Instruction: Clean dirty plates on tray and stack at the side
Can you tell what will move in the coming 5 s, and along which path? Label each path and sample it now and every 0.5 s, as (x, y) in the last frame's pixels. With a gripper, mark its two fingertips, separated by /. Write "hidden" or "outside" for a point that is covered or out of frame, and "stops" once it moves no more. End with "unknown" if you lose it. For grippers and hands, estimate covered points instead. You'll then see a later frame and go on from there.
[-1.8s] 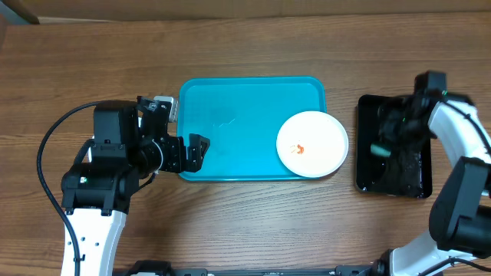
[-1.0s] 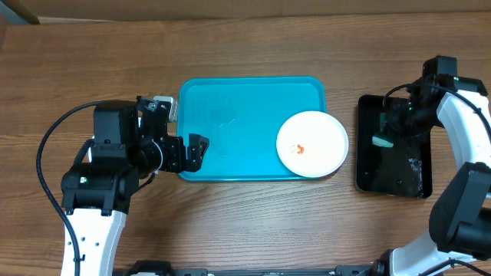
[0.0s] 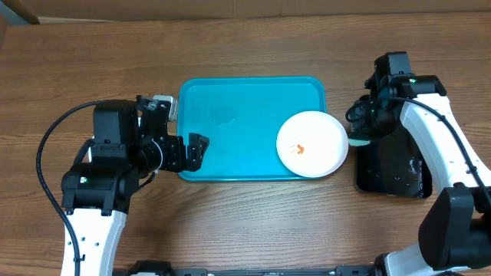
white plate with red stain: (312, 144) (312, 144) (312, 144) (309, 144) (294, 144) (276, 144) (248, 151) (248, 151) (248, 151) (248, 152) (252, 142)
green sponge: (359, 131) (377, 131) (391, 131) (391, 133) (391, 133) (391, 133) (391, 133) (391, 133) (391, 133) (391, 133) (366, 125)
robot's left gripper: (169, 137)/(207, 142) (180, 128)/(217, 129) (234, 107)/(269, 111) (264, 113)/(288, 116) (277, 133)/(279, 133) (239, 150)/(239, 150) (214, 165)/(222, 161) (213, 101)/(240, 106) (219, 117)/(237, 125) (220, 133)/(226, 136) (218, 137)/(218, 137)
robot's right gripper: (360, 131)/(360, 131) (381, 133)/(382, 134) (394, 131)/(394, 131) (394, 132)/(394, 133) (394, 132)/(394, 133) (394, 133)/(394, 133) (394, 133)/(394, 133) (394, 133)/(394, 133) (394, 133)/(394, 133) (394, 133)/(394, 133) (384, 128)/(384, 128)

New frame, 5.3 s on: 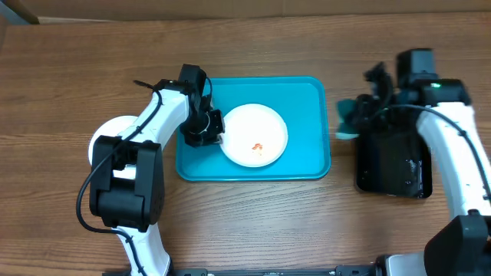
white plate with red stain: (254, 135) (261, 138) (267, 141) stops
green sponge: (347, 120) (315, 131) (283, 143) (274, 150) (272, 156) (278, 148) (283, 140) (288, 131) (275, 135) (259, 138) (262, 138)
robot's left gripper: (222, 142)/(222, 142) (231, 146)/(231, 146) (236, 150)/(237, 150) (236, 149)/(236, 149) (236, 151)/(236, 151) (235, 153)/(235, 153) stops
robot's right gripper: (342, 122)/(343, 122) (292, 145)/(292, 145) (280, 148)/(280, 148) (270, 163)/(270, 163) (274, 162)/(274, 162) (290, 143)/(290, 143) (283, 134)/(283, 134) (289, 135)/(289, 135) (277, 147)/(277, 147) (257, 139)/(258, 139) (251, 144)/(251, 144)

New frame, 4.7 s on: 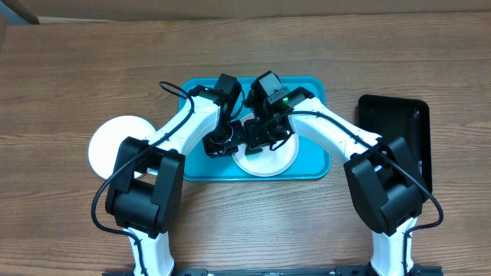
white plate with red stain: (265, 143) (267, 143) (269, 143) (273, 144) (266, 144) (260, 137) (243, 120) (222, 97) (221, 84) (218, 76) (215, 75)
green sponge: (254, 140) (268, 137) (282, 133) (297, 132) (339, 116) (373, 121) (396, 126) (397, 132) stops
robot's left gripper: (232, 154)/(232, 154) (232, 154)/(232, 154) (232, 154)/(232, 154) (238, 154)/(239, 154) (233, 155)/(233, 155) (233, 155)/(233, 155) (213, 117)/(213, 117) (191, 101)/(191, 101) (203, 92)/(203, 92) (199, 83)/(199, 83) (196, 81)/(196, 81)
robot's right gripper: (252, 144)/(252, 144) (254, 144)/(254, 144) (283, 136)/(283, 136) (303, 138)/(303, 138) (345, 112)/(345, 112) (367, 115)/(367, 115) (406, 126)/(406, 126) (400, 130)/(401, 131) stops

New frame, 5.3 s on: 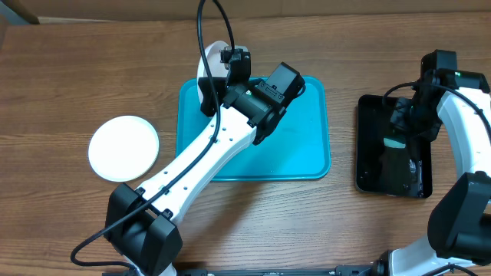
white plate with red stain: (216, 76) (206, 110) (180, 111) (149, 123) (133, 138) (123, 148) stops
green sponge: (396, 134) (396, 134) (396, 134) (396, 134) (396, 134) (393, 132) (384, 124) (380, 123) (381, 132) (384, 130) (392, 128)
robot's left gripper: (198, 83)/(198, 83) (178, 109)/(178, 109) (144, 117)/(144, 116) (104, 137)/(104, 137) (91, 159)/(91, 159) (78, 177)/(103, 147) (121, 155)/(157, 142) (141, 172)/(180, 165) stops
robot's right gripper: (399, 134)/(399, 134) (399, 134)/(399, 134) (399, 134)/(399, 134) (399, 134)/(399, 134) (399, 134)/(399, 134) (399, 134)/(399, 134) (384, 123)/(384, 123) (384, 127)/(384, 127) (376, 138)/(376, 138) (387, 136)/(388, 136) (400, 125)/(400, 125)

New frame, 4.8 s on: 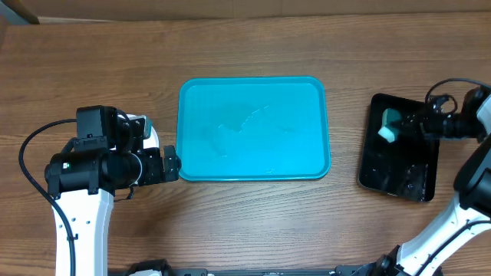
green sponge: (390, 125) (397, 133) (392, 122) (387, 128) (383, 140) (390, 143) (395, 147) (396, 155) (398, 162) stops
robot's left gripper: (140, 171)/(179, 164) (140, 171)/(179, 164) (140, 171)/(179, 164) (140, 171)/(179, 164) (140, 171)/(179, 164) (140, 170)/(179, 163) (140, 170)/(179, 163) (140, 170)/(179, 163) (140, 170)/(179, 163) (156, 153)/(195, 153) (145, 169)/(187, 168)
robot's right gripper: (391, 127)/(391, 127) (396, 138)/(396, 138) (384, 130)/(384, 130) (390, 138)/(390, 138) (384, 141)/(384, 142) (401, 139)/(401, 139) (400, 147)/(401, 147) (398, 151)/(404, 154) (393, 152)/(405, 158) (393, 117)/(411, 125) (390, 122)/(429, 137)

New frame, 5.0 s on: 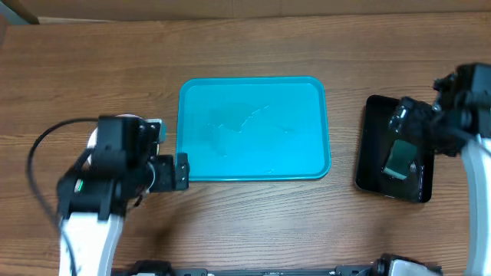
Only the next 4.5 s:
robot's left gripper: (145, 169)/(187, 168) (120, 175)/(168, 171) (120, 179)/(167, 175) stops
robot's right gripper: (390, 122)/(429, 137) (395, 141)/(440, 153) (394, 144)/(438, 156) (394, 145)/(438, 157) (391, 138)/(443, 138) (373, 150)/(422, 143) (353, 158)/(395, 152) stops

